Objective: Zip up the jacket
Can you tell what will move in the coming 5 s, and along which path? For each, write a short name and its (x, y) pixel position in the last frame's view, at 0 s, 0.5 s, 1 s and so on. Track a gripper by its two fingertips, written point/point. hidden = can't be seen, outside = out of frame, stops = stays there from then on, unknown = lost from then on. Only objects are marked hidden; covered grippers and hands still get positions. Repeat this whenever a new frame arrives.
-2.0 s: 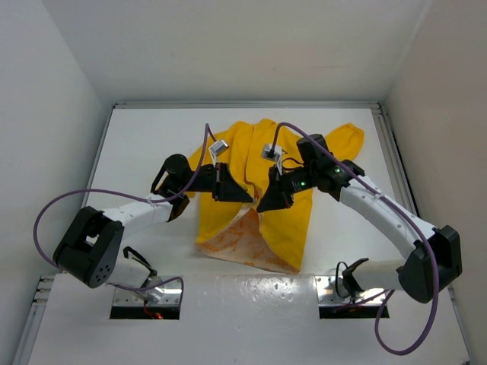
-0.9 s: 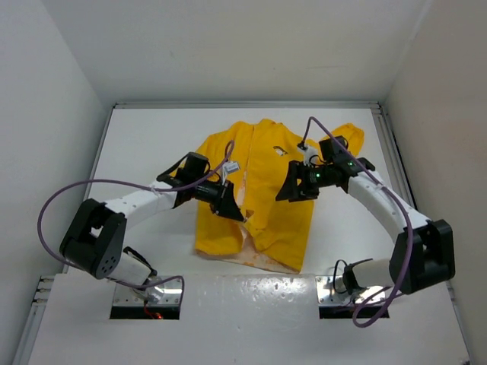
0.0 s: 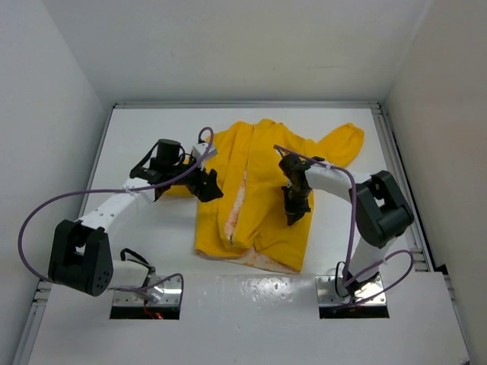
yellow jacket: (259, 189) (259, 188) (260, 186) (260, 185) (259, 183) (252, 184) stops
robot's left gripper: (211, 180)/(223, 194) (206, 173)/(220, 186) (209, 154)/(224, 164) (231, 144)/(235, 147) (226, 167)/(227, 168) (216, 191)/(218, 192) (218, 169)/(228, 174) (229, 179)/(236, 182) (232, 179)/(240, 183) stops
robot's right gripper: (290, 224)/(290, 224) (295, 198)/(296, 197) (295, 180)/(296, 180) (291, 227)/(292, 227) (299, 210)/(300, 210) (296, 175)/(296, 175) (305, 182)/(310, 183) (289, 225)/(294, 228) (292, 224)/(300, 228) (292, 222)/(298, 226) (293, 217)/(295, 218)

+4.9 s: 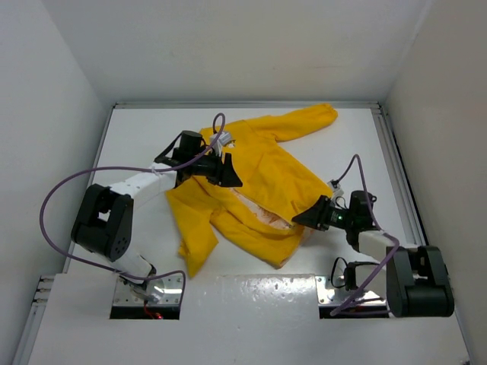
robot's left gripper: (236, 181)/(243, 184) (240, 186)/(246, 188) (243, 189)/(248, 190) (252, 211)/(255, 213) (268, 213)/(270, 213) (278, 213)/(280, 213) (279, 215)/(281, 214) (278, 223)/(281, 222) (283, 218)/(284, 216) stops
robot's right gripper: (292, 218)/(295, 219) (291, 219)/(293, 220) (287, 223)/(288, 224) (288, 224)/(288, 224) (288, 218)/(288, 218) (286, 214)/(287, 214) stops

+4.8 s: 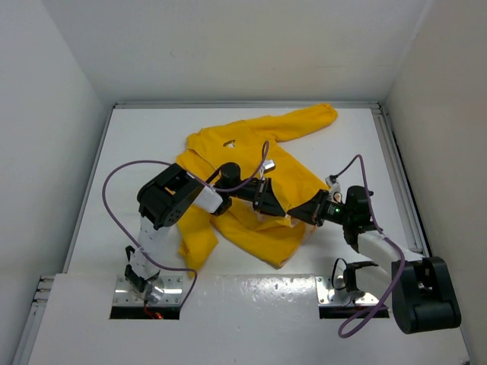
yellow jacket: (249, 186) (249, 186) (249, 186) (249, 186) (249, 186) (249, 186) (249, 186) (250, 186) (253, 188) (257, 191) (260, 192)
robot's left gripper: (286, 216)/(286, 214) (285, 215)/(286, 215) (281, 211)/(282, 211) (275, 206)/(276, 206) (279, 209)/(279, 209) (282, 211)/(282, 210) (280, 207)/(280, 207) (265, 198)/(265, 198) (242, 169)/(243, 169) (217, 143)/(217, 142) (152, 110)/(152, 110)
robot's right gripper: (288, 212)/(288, 212) (288, 212)/(288, 212) (290, 213)/(290, 213) (286, 212)/(288, 216) (283, 215)/(285, 216) (280, 215)/(281, 216) (288, 215)/(288, 215) (300, 218)/(301, 218) (324, 218)/(324, 218) (329, 217)/(329, 217) (339, 217)/(339, 217)

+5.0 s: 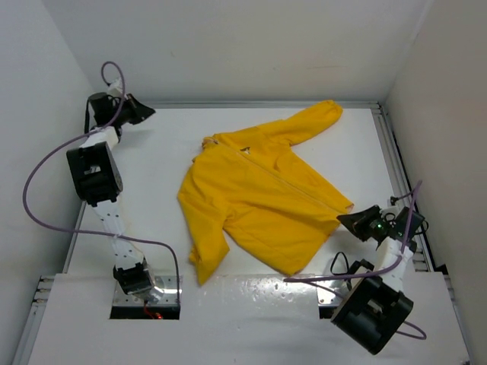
yellow jacket: (260, 192) (260, 192) (260, 192) (260, 192) (261, 192) (262, 192) (265, 192) (267, 195) (268, 199) (268, 201) (273, 206)
robot's left gripper: (156, 111)/(156, 111) (177, 128)/(182, 129) (209, 134)/(215, 137) (215, 143)/(220, 144) (214, 157)/(219, 157) (221, 145)/(223, 145) (226, 145)/(226, 145) (234, 159)/(235, 159) (235, 161)/(236, 161) (234, 164)/(235, 164) (227, 162)/(229, 162)
robot's right gripper: (339, 217)/(339, 217) (335, 204)/(344, 217) (304, 193)/(319, 191) (302, 191)/(317, 188) (301, 191)/(317, 187) (299, 192)/(314, 187) (292, 194)/(307, 186) (258, 160)/(273, 147) (234, 171)/(246, 156) (238, 170)/(238, 170) (253, 184)/(253, 184)

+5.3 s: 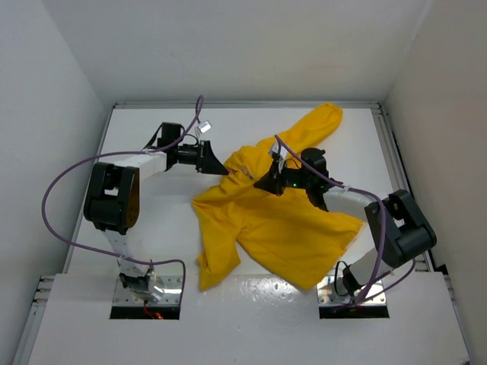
robot's left gripper: (227, 172)/(229, 173) (238, 169)/(238, 169) (249, 179)/(249, 179) (241, 192)/(241, 193) (243, 182)/(243, 184) (244, 179)/(245, 180) (246, 179)/(246, 180) (247, 179)/(248, 180) (244, 174)/(244, 174) (231, 151)/(231, 151) (171, 112)/(190, 115)
robot's right gripper: (254, 184)/(255, 184) (254, 186)/(254, 185) (254, 186)/(254, 186) (254, 187)/(254, 187) (251, 187)/(251, 187) (249, 187)/(249, 186) (249, 187)/(249, 187) (248, 187)/(248, 186) (250, 187)/(250, 187) (248, 186)/(254, 175) (298, 155)/(318, 148)

